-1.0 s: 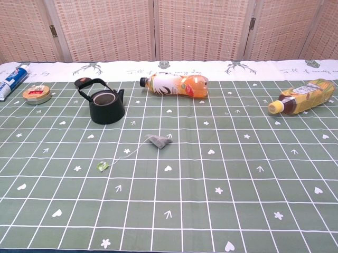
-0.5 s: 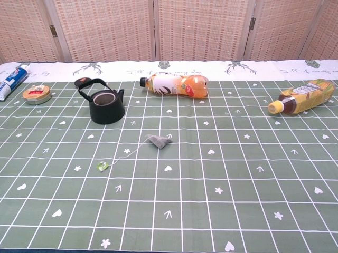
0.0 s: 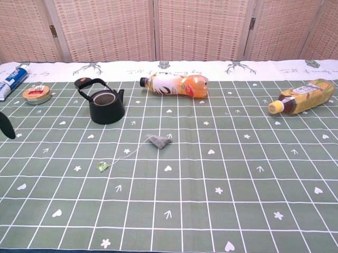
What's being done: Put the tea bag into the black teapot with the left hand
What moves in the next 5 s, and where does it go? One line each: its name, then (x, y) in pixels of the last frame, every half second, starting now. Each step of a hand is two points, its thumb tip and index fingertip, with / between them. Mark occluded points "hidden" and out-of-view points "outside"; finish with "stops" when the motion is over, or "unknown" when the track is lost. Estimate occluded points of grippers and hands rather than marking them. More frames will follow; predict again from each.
tea bag with green tag: (158, 141) (158, 141) (158, 141) (158, 141) (158, 141) (158, 141) (158, 141) (158, 141) (158, 141) (116, 143) (111, 113)
left robot hand: (0, 148)/(13, 138) (61, 154)/(71, 145) (87, 158)/(94, 148) (93, 163)/(98, 148) (98, 168)/(101, 156) (101, 169)/(102, 160) (104, 168)/(105, 161) (101, 171)/(101, 167) (99, 148)/(99, 144) (96, 82)/(96, 76) (104, 49)/(102, 45)

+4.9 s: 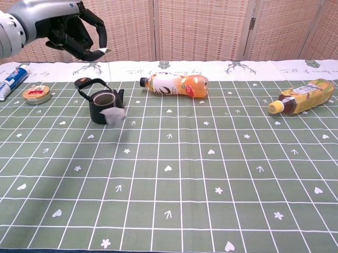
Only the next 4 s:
tea bag with green tag: (113, 115) (102, 103) (107, 93) (109, 98) (108, 100) (105, 102) stops
left robot hand: (104, 53)/(103, 49) (101, 36)/(99, 32) (104, 34)/(102, 30) (98, 51)/(96, 47) (92, 85)/(93, 80) (79, 105)/(91, 96) (69, 107)/(87, 73) outside outside

